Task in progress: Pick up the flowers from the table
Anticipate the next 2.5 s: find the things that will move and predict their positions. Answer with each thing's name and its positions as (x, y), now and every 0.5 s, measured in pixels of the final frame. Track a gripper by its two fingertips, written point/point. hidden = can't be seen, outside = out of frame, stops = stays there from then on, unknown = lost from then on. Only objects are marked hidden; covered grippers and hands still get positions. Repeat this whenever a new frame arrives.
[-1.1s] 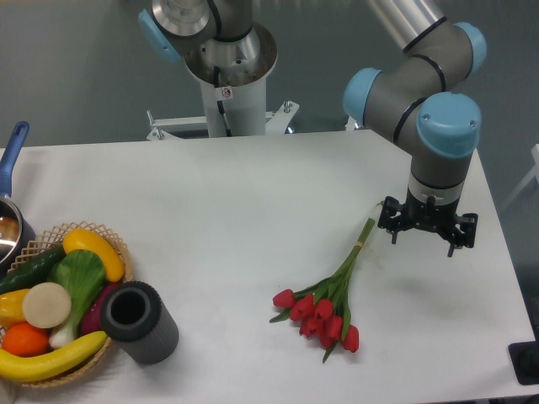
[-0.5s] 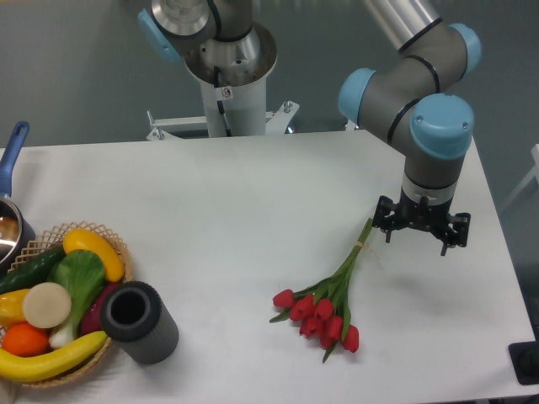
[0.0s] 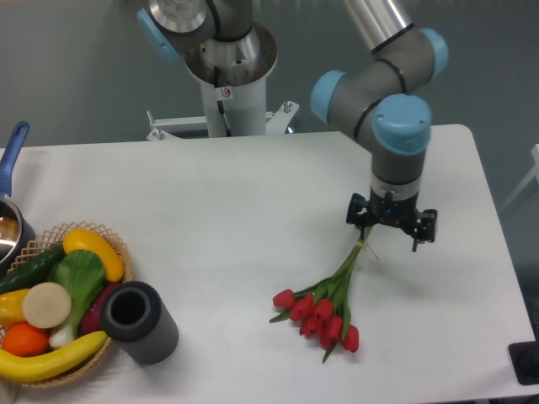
bunch of red tulips: (330, 296) (330, 296) (330, 296) (329, 296) (349, 286) (390, 273)
gripper: (413, 243)/(366, 231) (372, 264)/(329, 249) (359, 273)/(319, 257) (342, 274)/(341, 274) (358, 265)/(358, 265) (408, 244)/(408, 244)

